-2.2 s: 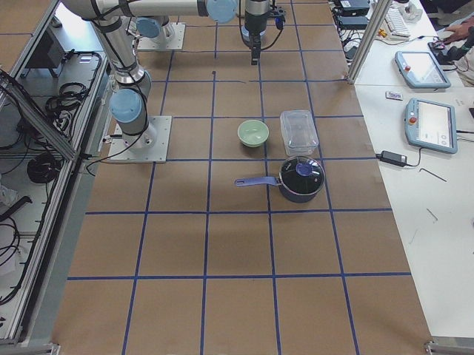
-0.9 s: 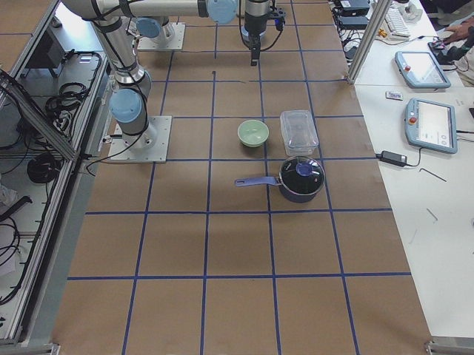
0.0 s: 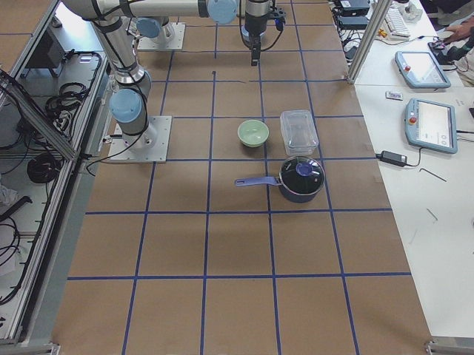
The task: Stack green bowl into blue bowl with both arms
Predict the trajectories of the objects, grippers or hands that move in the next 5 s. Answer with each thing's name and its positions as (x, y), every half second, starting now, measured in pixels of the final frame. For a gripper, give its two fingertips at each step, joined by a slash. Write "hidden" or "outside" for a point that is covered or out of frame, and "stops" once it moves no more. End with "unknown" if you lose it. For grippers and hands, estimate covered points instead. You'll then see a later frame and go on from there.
green bowl: (253, 133) (253, 133) (253, 133) (253, 133) (253, 133) (253, 133) (253, 133) (253, 133) (253, 134) (262, 135) (264, 127)
blue bowl: (252, 35) (252, 35) hidden hidden hidden (260, 41) hidden hidden hidden hidden hidden
right gripper: (255, 65)/(255, 61) (255, 66)/(255, 62) (257, 80)/(258, 76) (259, 97)/(261, 92) (261, 110)/(262, 106) (262, 123)/(263, 119) (262, 130)/(263, 126) (261, 132)/(263, 129) (259, 130)/(261, 127) (261, 125)/(263, 123) (262, 117)/(264, 115)
left gripper: outside outside outside outside outside (261, 50)/(262, 47) (260, 58)/(261, 55) (258, 72)/(259, 69) (260, 75)/(260, 71) (269, 57)/(270, 53) (267, 26)/(267, 23)

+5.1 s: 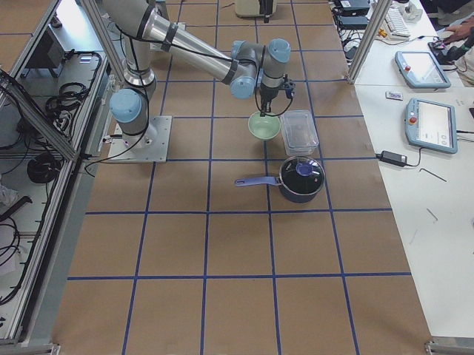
green bowl: (264, 126) (265, 107) (265, 88) (265, 71) (262, 69) (260, 70) (259, 71) stops
right gripper: (262, 116)/(264, 114) (263, 98)/(264, 96) (264, 81)/(264, 79) (264, 65)/(264, 63) (261, 62)/(262, 59) (262, 61)/(262, 58) (263, 60)/(263, 57) (264, 60)/(264, 56) (264, 62)/(264, 59) (263, 65)/(264, 61) (262, 67)/(263, 63)

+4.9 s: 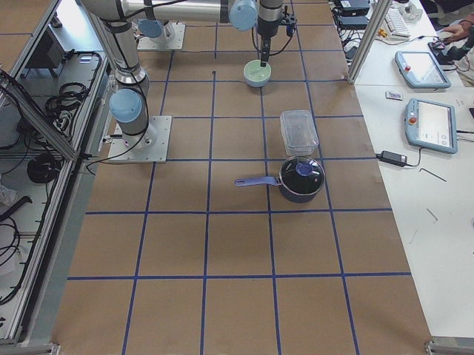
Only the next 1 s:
right gripper: (263, 67)/(264, 63) (258, 68)/(259, 64) (253, 69)/(254, 65)

